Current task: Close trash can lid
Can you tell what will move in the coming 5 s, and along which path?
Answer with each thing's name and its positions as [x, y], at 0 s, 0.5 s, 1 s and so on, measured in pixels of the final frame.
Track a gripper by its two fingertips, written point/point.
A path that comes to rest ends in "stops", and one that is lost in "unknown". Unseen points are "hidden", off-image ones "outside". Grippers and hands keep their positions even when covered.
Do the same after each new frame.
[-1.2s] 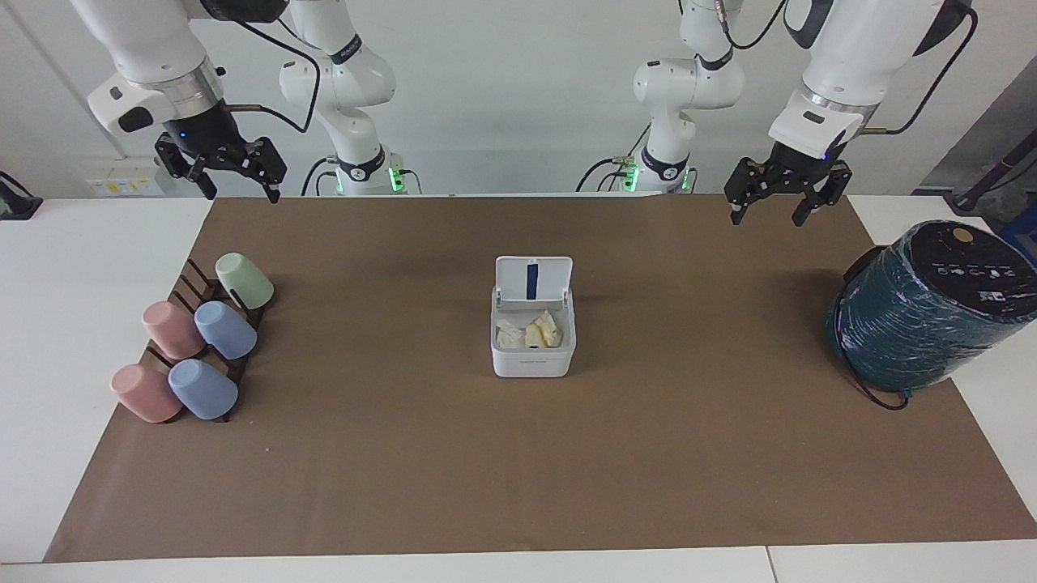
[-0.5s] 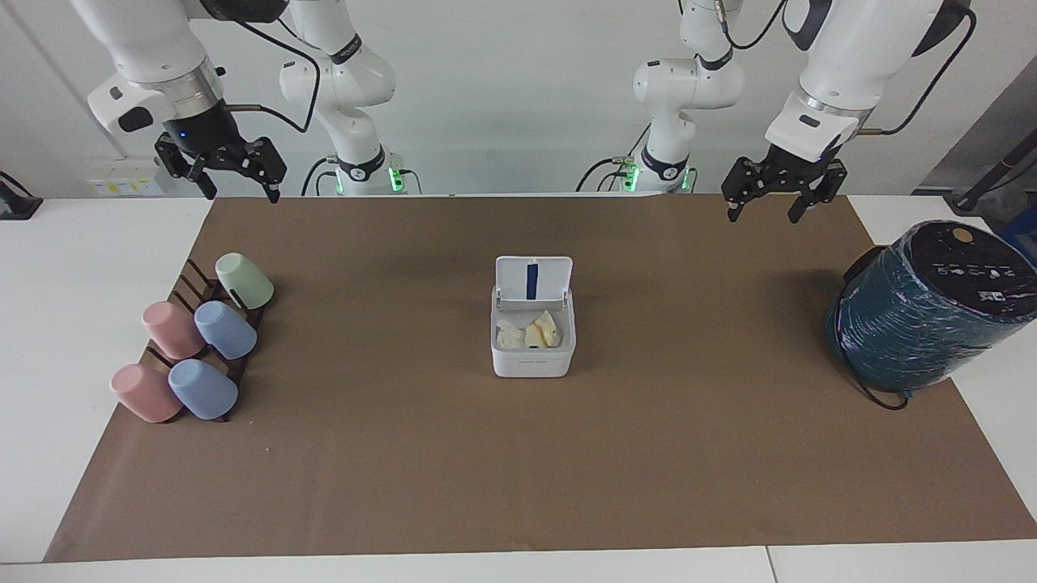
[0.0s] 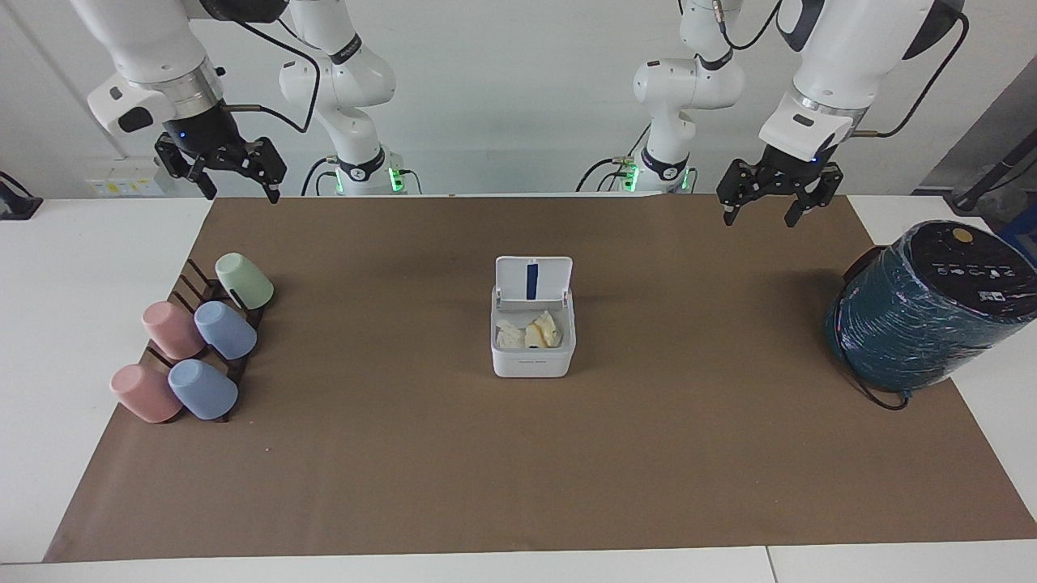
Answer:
white trash can lid: [533, 277] [533, 277] [533, 277] [533, 279] [533, 287] [533, 298] [533, 310] stops
right gripper: [728, 225]/[789, 227] [665, 224]/[700, 227] [600, 226]/[608, 227] [561, 244]/[565, 244] [546, 280]/[550, 280] [540, 305]/[545, 305] [539, 325]/[544, 325] [538, 331]/[545, 332] [566, 302]/[597, 306] [647, 269]/[705, 273] [703, 262]/[763, 264]

